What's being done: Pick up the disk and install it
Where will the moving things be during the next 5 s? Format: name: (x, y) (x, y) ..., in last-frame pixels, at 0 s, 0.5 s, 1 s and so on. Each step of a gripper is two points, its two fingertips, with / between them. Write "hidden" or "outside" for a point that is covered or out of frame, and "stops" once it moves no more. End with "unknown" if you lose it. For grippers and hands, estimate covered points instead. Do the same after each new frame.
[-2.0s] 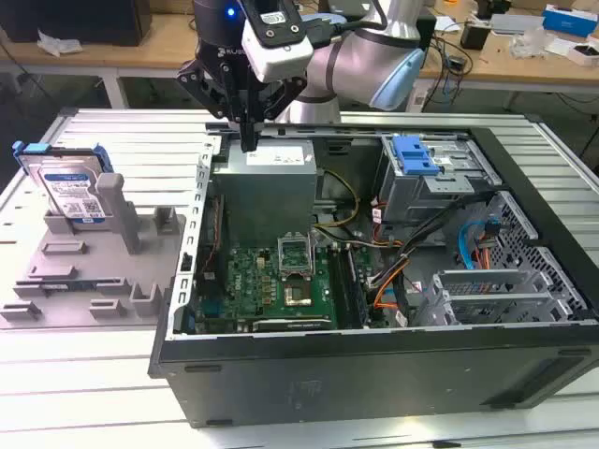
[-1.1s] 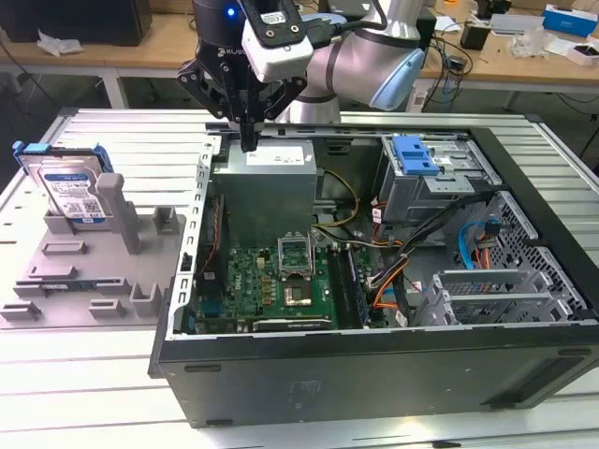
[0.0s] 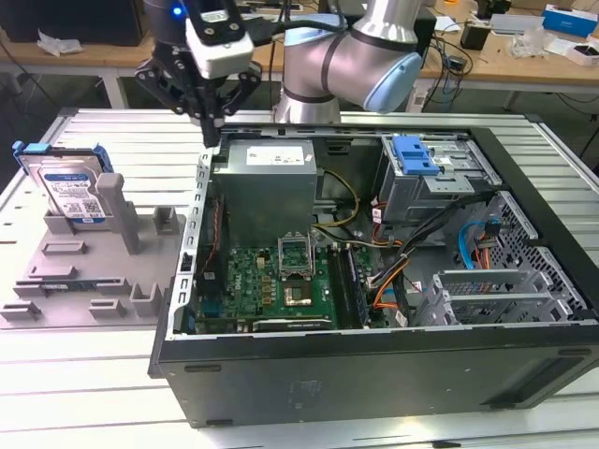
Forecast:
gripper: (209, 143)/(209, 143) (193, 141)/(193, 141) (178, 138)/(178, 138) (162, 135)/(162, 135) (142, 132)/(142, 132) (117, 130)/(117, 130) (106, 127)/(106, 127) (96, 124)/(95, 124) stops

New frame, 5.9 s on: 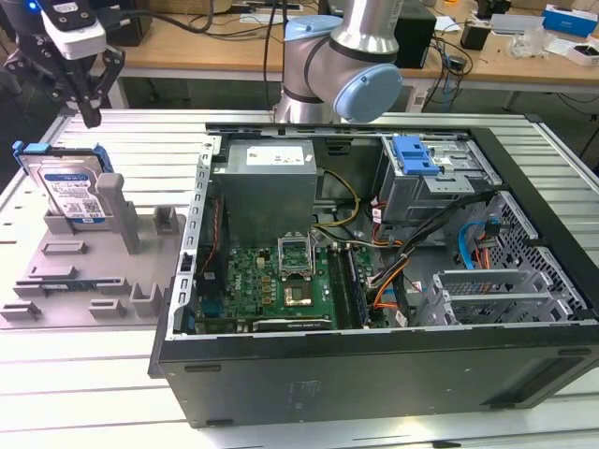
gripper: (90, 124)/(90, 124) (95, 123)/(81, 125) (103, 120)/(68, 126) (103, 120)/(67, 128) (102, 120)/(67, 129) (101, 120)/(67, 131) (100, 120)/(67, 132) (98, 120)/(68, 134) (98, 120)/(70, 135) (99, 120)/(73, 136) (100, 120)/(77, 138)

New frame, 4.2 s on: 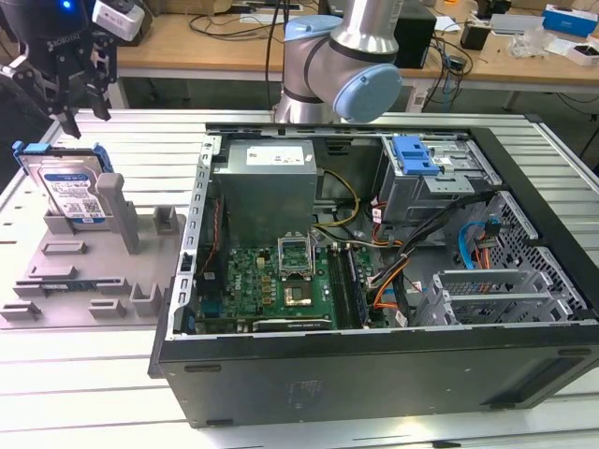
gripper: (98, 120)/(71, 135) (99, 120)/(75, 137) (100, 121)/(79, 138) (102, 121)/(84, 139) (102, 121)/(87, 139) (101, 121)/(89, 139) (101, 121)/(89, 140) (97, 121)/(85, 139) (89, 121)/(76, 139) (70, 121)/(57, 139) (52, 122)/(37, 140)

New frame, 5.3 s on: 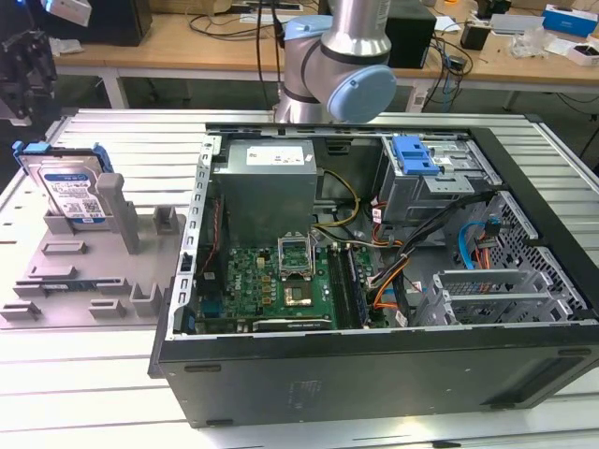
gripper: (47, 122)/(32, 141) (42, 125)/(27, 144) (41, 127)/(25, 146) (41, 131)/(26, 150) (43, 134)/(28, 153) (44, 137)/(29, 156) (44, 139)/(30, 158) (44, 141)/(29, 160) (44, 144)/(30, 163) (45, 146)/(31, 165) (47, 149)/(32, 169)

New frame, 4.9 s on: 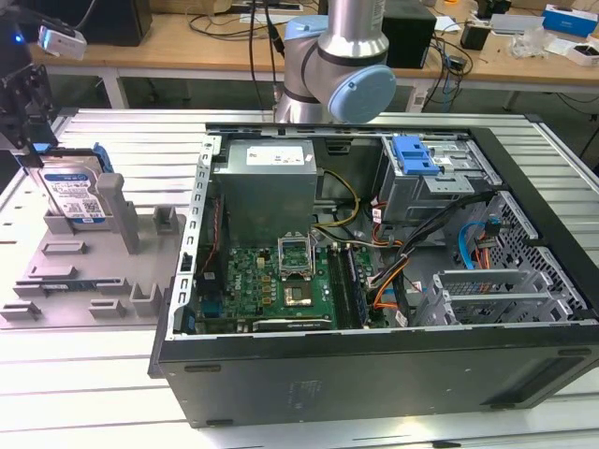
gripper: (46, 149)/(32, 168) (47, 151)/(33, 170) (49, 155)/(35, 174) (51, 157)/(37, 177) (51, 160)/(39, 177) (50, 164)/(42, 177) stops

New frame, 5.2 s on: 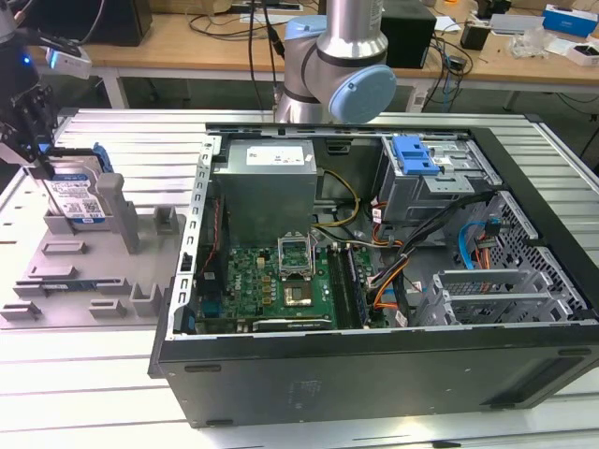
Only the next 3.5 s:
hard disk in blue caddy: (73, 187) (68, 175) (64, 163) (59, 152) (53, 137) (45, 113) (37, 88) (30, 68)
gripper: (50, 167)/(42, 179) (49, 164)/(41, 176) (42, 152)/(33, 163) (33, 135)/(23, 147) (19, 108)/(9, 119) (8, 85)/outside outside outside

